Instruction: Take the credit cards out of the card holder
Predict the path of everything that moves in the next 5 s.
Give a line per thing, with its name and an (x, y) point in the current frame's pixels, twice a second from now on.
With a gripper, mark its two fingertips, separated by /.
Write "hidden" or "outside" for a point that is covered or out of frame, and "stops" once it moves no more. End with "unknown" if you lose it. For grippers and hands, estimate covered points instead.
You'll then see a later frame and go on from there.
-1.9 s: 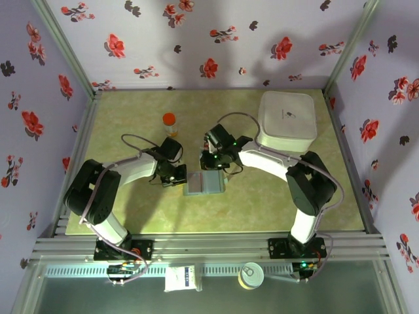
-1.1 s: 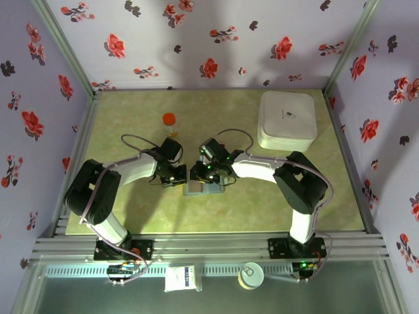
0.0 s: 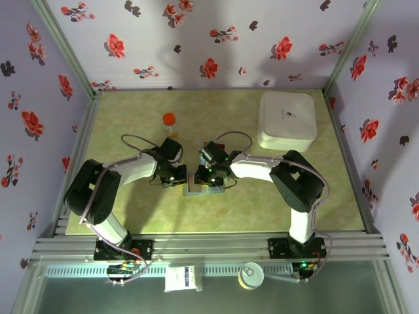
robot's left gripper: (184, 183)/(184, 183) (184, 183)/(184, 183) (182, 177)/(185, 176) (188, 179)/(193, 177) (191, 181)/(195, 180) (194, 180)/(196, 178) (203, 175)/(208, 173) (208, 181)/(216, 177) (207, 179)/(216, 176) (204, 173)/(213, 169) (186, 184)/(190, 183)
robot's right gripper: (197, 183)/(202, 184) (200, 182)/(204, 183) (201, 182)/(205, 183) (201, 182)/(204, 183) (201, 182)/(204, 183) (202, 178)/(206, 179) (215, 169)/(220, 171) (222, 172)/(228, 174) (222, 172)/(229, 175) (221, 172)/(228, 175) (203, 174)/(209, 176)

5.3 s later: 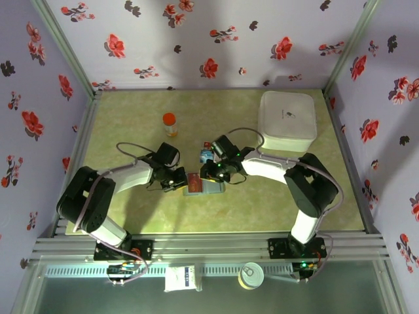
robot's right gripper: (202, 177)/(207, 179) (199, 178)/(203, 180) (198, 179)/(202, 180) (197, 180)/(201, 181) (197, 180)/(200, 181) (195, 180)/(198, 181) (199, 182)/(203, 182) (198, 178)/(203, 179) (201, 179)/(206, 180) stops

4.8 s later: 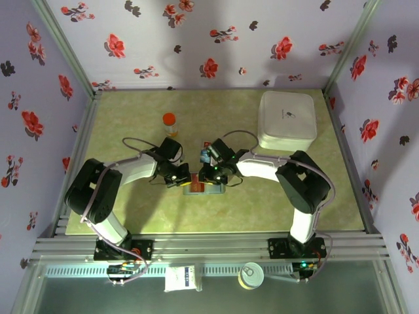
red credit card: (197, 183) (197, 183) (197, 183) (197, 183) (197, 183) (197, 182) (198, 182) (205, 182) (210, 175) (219, 161) (221, 147)
robot's left gripper: (190, 182)/(190, 182) (190, 182)/(190, 182) (190, 182)/(190, 182) (190, 182)/(190, 182) (190, 182)/(190, 182) (190, 182)/(190, 182) (190, 182)/(190, 182) (190, 182)/(190, 182) (190, 182)/(190, 182) (187, 178)/(188, 177) (180, 179)/(181, 179)
robot's right gripper: (201, 180)/(206, 181) (200, 181)/(204, 182) (202, 179)/(204, 180) (202, 180)/(205, 181) (202, 180)/(205, 182) (202, 180)/(203, 181) (203, 179)/(204, 179) (211, 178)/(211, 178) (214, 172)/(214, 172) (222, 158)/(223, 158) (221, 144)/(221, 144)

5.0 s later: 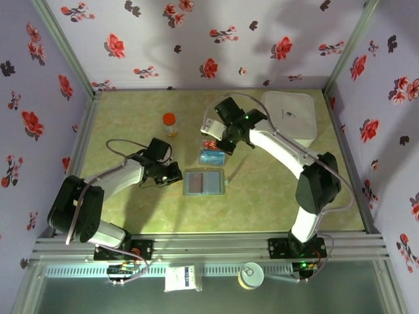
robot's left gripper: (180, 179)/(181, 179) (177, 181)/(178, 180) (176, 180)/(177, 179) (177, 180)/(178, 180) (182, 182)/(182, 182) (186, 185)/(186, 185) (187, 182)/(187, 182) (189, 185)/(189, 185) stops
robot's right gripper: (221, 145)/(221, 144) (215, 136)/(215, 136) (214, 141)/(214, 140) (215, 141)/(216, 138) (215, 141)/(217, 138) (208, 160)/(211, 159) (205, 171)/(208, 171) (199, 178)/(204, 179) (198, 183)/(202, 184) (198, 183)/(202, 184) (201, 184)/(205, 185)

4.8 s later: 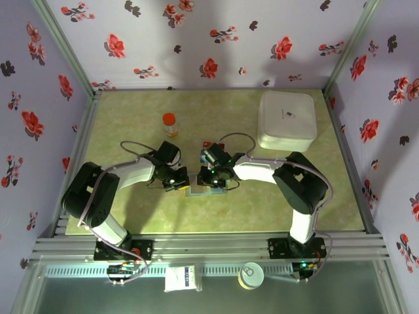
robot's left gripper: (188, 186)/(188, 186) (187, 186)/(187, 186) (189, 178)/(190, 178) (191, 181)/(195, 179) (193, 182)/(198, 180) (195, 180)/(198, 179) (196, 180)/(197, 179) (201, 175)/(203, 174) (210, 175)/(215, 173) (212, 179)/(220, 176) (213, 178)/(220, 175)
robot's right gripper: (199, 184)/(204, 184) (202, 184)/(206, 185) (203, 183)/(207, 184) (204, 183)/(207, 184) (205, 182)/(207, 184) (205, 182)/(208, 184) (205, 181)/(208, 182) (214, 173)/(218, 175) (223, 171)/(228, 173) (226, 172)/(231, 174) (225, 173)/(230, 176)

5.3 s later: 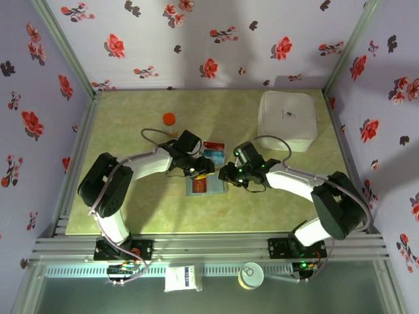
robot's left gripper: (206, 175)/(213, 172) (197, 180)/(199, 180) (194, 183)/(194, 183) (192, 183)/(192, 183) (191, 183)/(191, 183) (190, 183)/(190, 183) (193, 183)/(193, 183) stops
robot's right gripper: (220, 177)/(225, 179) (208, 178)/(213, 180) (202, 178)/(207, 180) (200, 178)/(204, 180) (201, 181)/(205, 183) (203, 181)/(207, 182) stops

